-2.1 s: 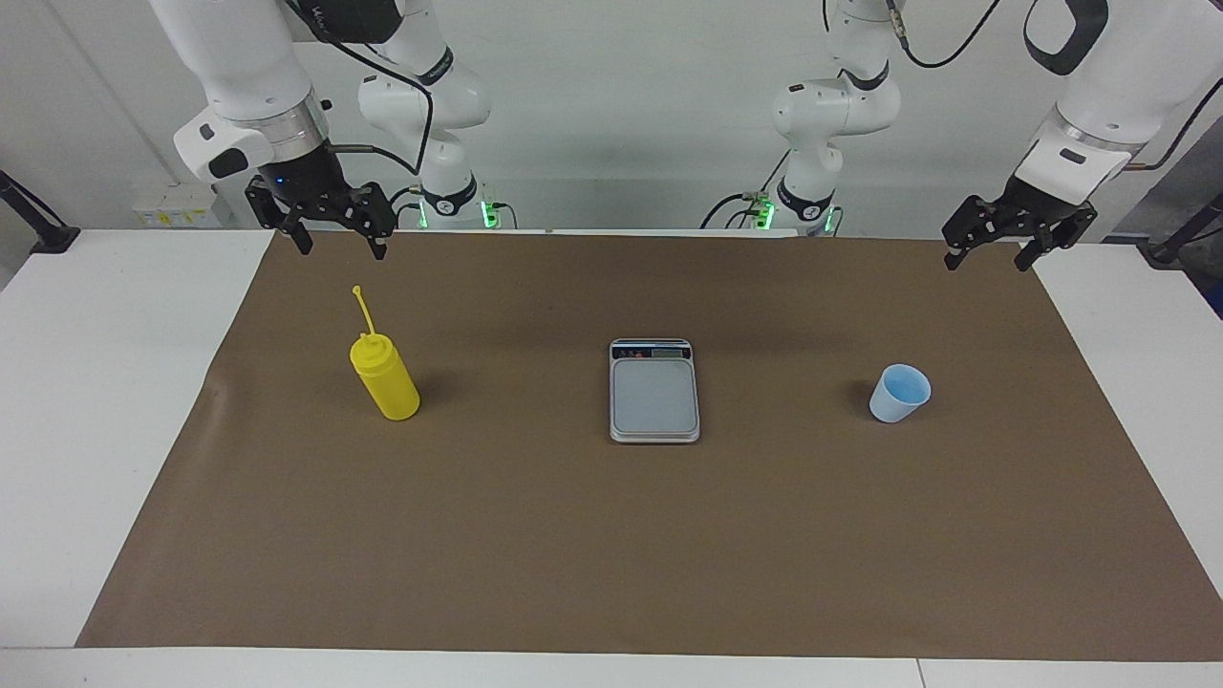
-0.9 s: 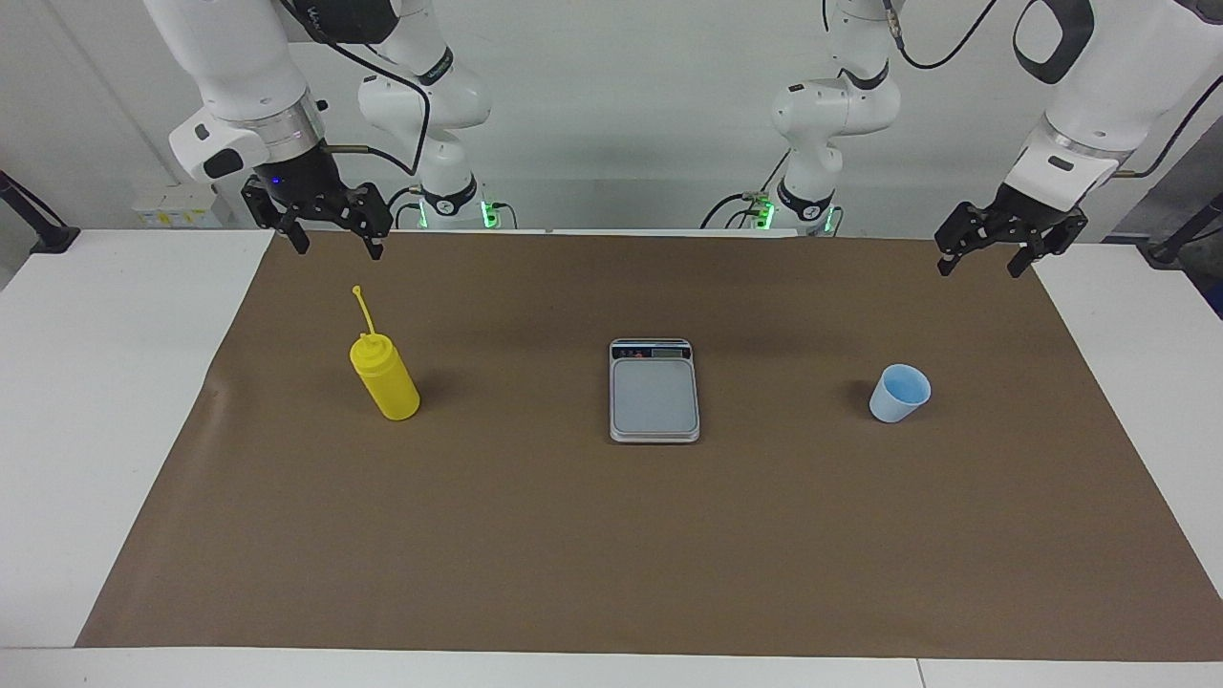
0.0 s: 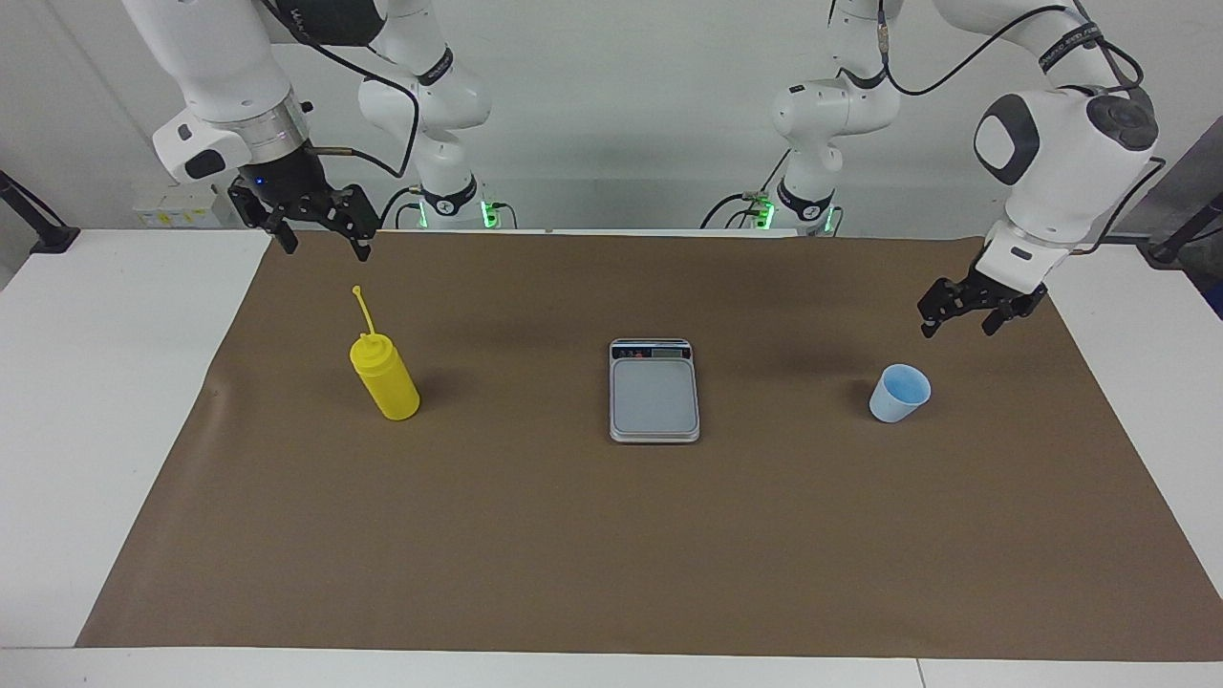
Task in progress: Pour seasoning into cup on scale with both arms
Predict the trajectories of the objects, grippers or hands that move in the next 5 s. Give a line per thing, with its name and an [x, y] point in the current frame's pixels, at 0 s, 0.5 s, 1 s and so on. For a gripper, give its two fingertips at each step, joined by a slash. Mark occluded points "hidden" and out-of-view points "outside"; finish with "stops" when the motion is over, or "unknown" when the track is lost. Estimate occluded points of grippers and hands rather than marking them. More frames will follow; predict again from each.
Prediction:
light blue cup: [898, 394] [898, 394] [898, 394] [898, 394] [898, 394] [908, 388] [899, 374] [828, 365] [729, 363] [663, 373] [657, 378]
robot's left gripper: [931, 332]/[988, 329] [924, 357]/[974, 349] [920, 377]/[968, 368] [898, 391]/[944, 380] [897, 391]/[932, 382] [918, 387]/[920, 387] [930, 370]/[932, 370] [839, 367]/[840, 367] [746, 363]/[748, 363] [682, 372]/[684, 372] [676, 378]/[678, 378]

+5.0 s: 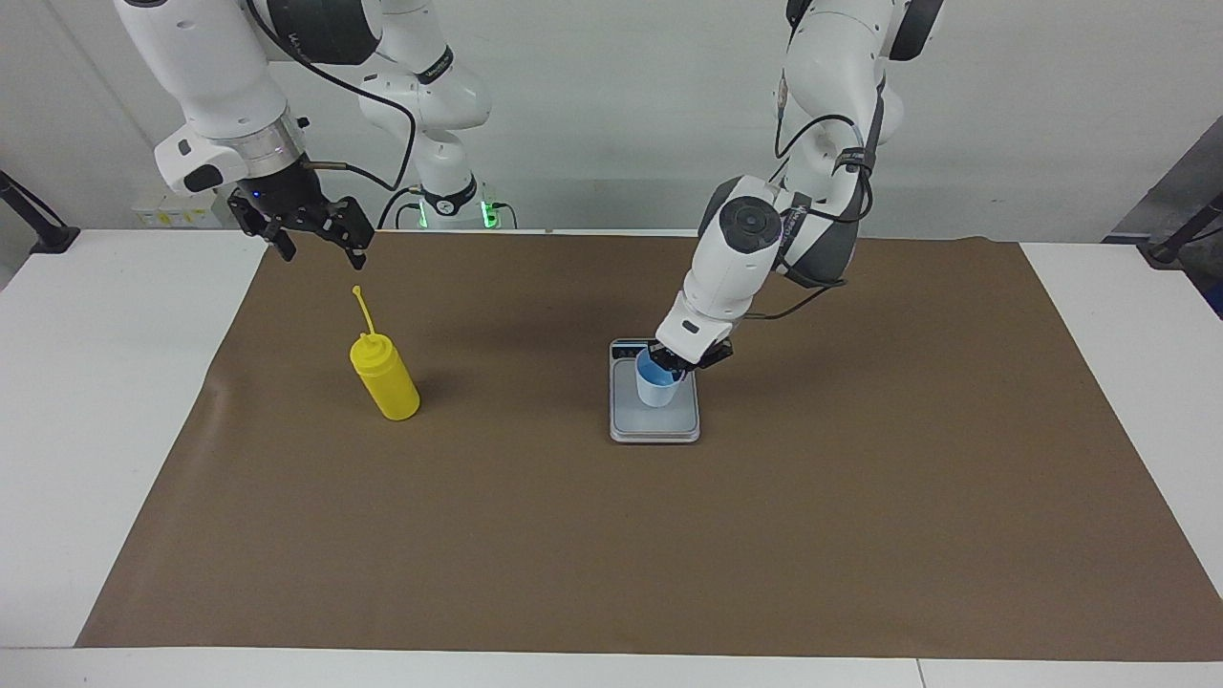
robot's left gripper: [676, 378]/[678, 378] [673, 380]/[682, 380] [669, 384]/[721, 380] [756, 383]/[812, 376] [845, 354]/[906, 352] [917, 315]/[982, 318] [944, 279]/[1010, 282] [946, 256]/[1013, 258] stops
robot's right gripper: [292, 256]/[357, 264] [289, 257]/[355, 266] [288, 257]/[353, 266] [280, 256]/[343, 266] [264, 266]/[330, 265] [258, 304]/[319, 281] [291, 334]/[338, 298] [316, 361]/[356, 322] [339, 372]/[376, 330] [358, 387]/[393, 346] [374, 405]/[408, 363]

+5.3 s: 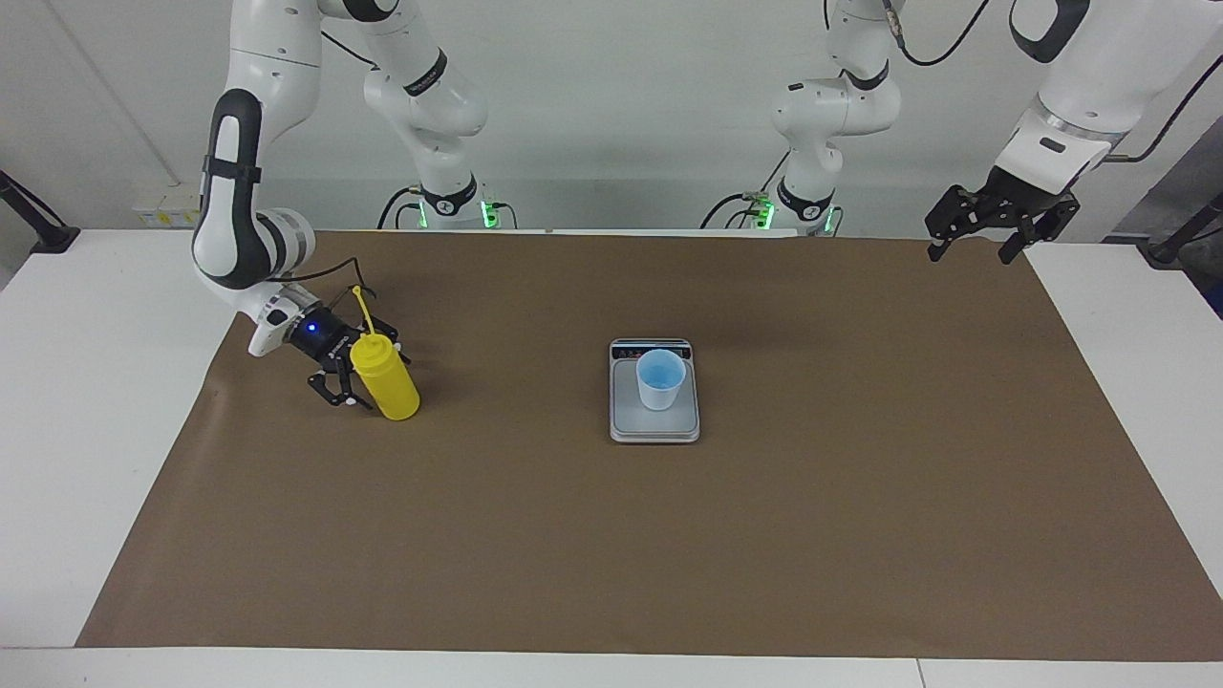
yellow squeeze bottle: [384, 375] [385, 377] [379, 381] [360, 384] [395, 377] [471, 381] [537, 375] [558, 378] [560, 382] [568, 380] [564, 369]
robot's right gripper: [375, 408]/[409, 366] [384, 411]/[417, 370] [391, 409]/[412, 383] [371, 416]/[392, 389] [404, 411]/[424, 380] [475, 415]/[490, 386] [540, 405]/[548, 379] [560, 408]/[563, 385] [562, 411]/[557, 391] [572, 406]/[560, 390] [565, 395]/[555, 379]

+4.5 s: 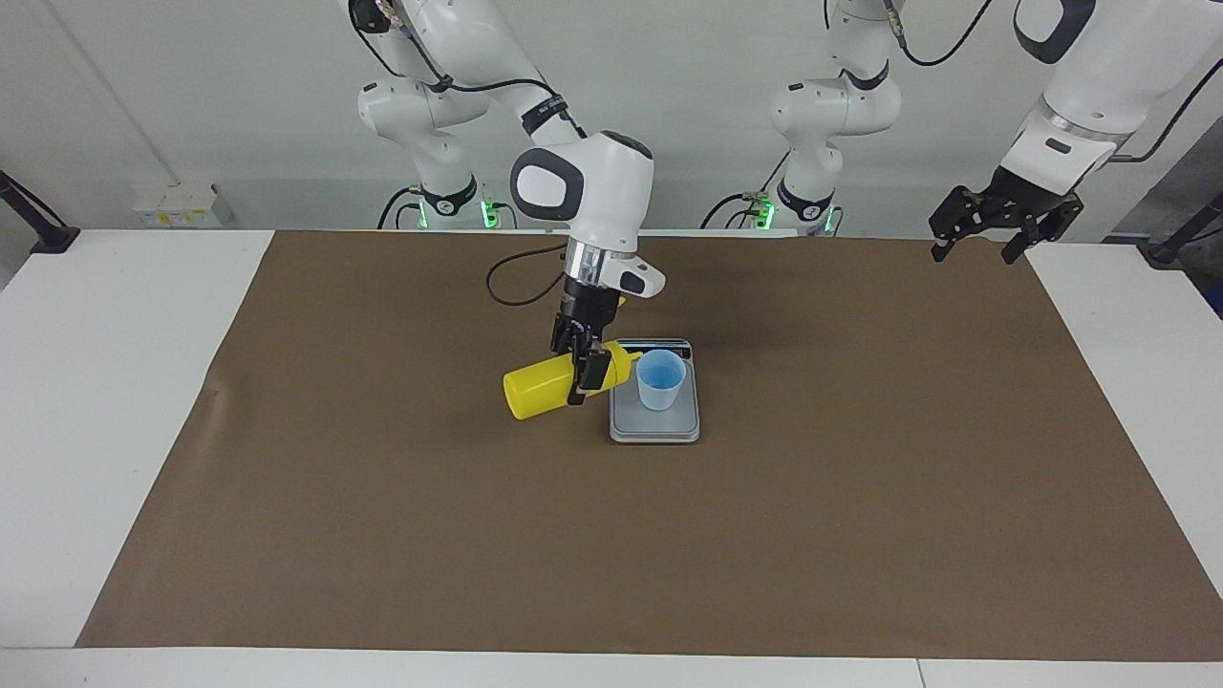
yellow squeeze bottle: [568, 380] [564, 369] [575, 363] [571, 361] [572, 364] [573, 367] [573, 369] [572, 367] [563, 355] [550, 346] [525, 346]
robot's right gripper: [572, 406]/[560, 390] [565, 396]/[555, 379] [575, 391]/[564, 374] [569, 390]/[560, 373] [568, 391]/[561, 374] [569, 395]/[561, 378] [570, 395]/[562, 378] [570, 395]/[562, 378] [566, 388]/[561, 371] [537, 372]/[542, 354] [526, 375]/[537, 356]

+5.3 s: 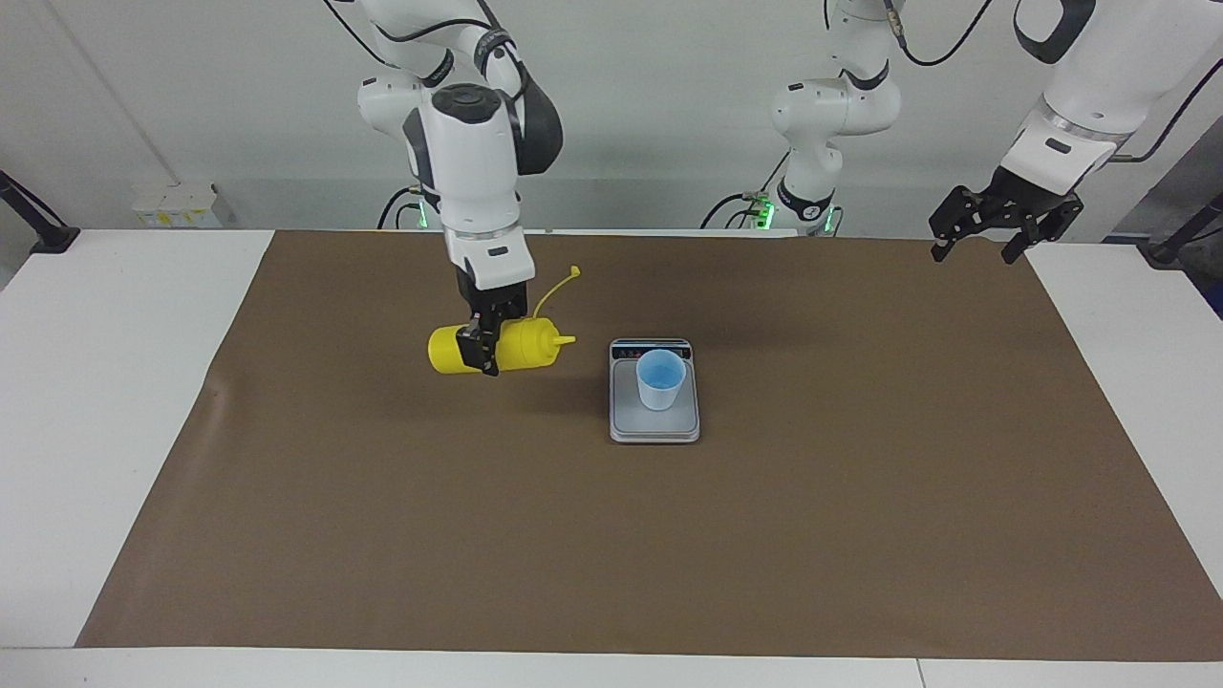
yellow squeeze bottle: [497, 346] [443, 361] [429, 372] stops
robot's right gripper: [490, 376]/[506, 354] [442, 394]/[459, 368] [434, 403]/[453, 377] [427, 410]/[445, 386] [431, 410]/[450, 386] [431, 410]/[454, 379] [422, 410]/[455, 366] [398, 399]/[428, 357] [380, 391]/[405, 349] [338, 386]/[368, 343] [337, 363]/[376, 319]

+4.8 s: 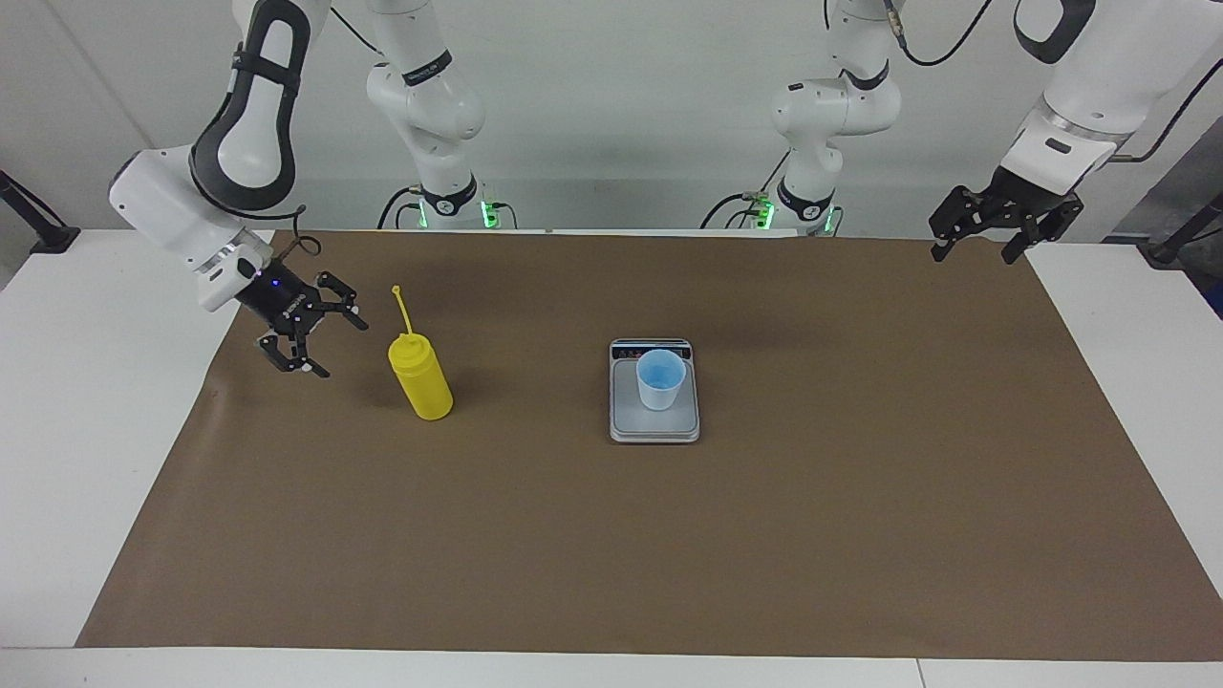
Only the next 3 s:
robot's right gripper: [329, 375]/[364, 331] [344, 344]/[390, 302] [372, 305]/[432, 273] [362, 286]/[434, 273] [340, 267]/[415, 257] [341, 255]/[414, 253] [360, 257]/[430, 253]

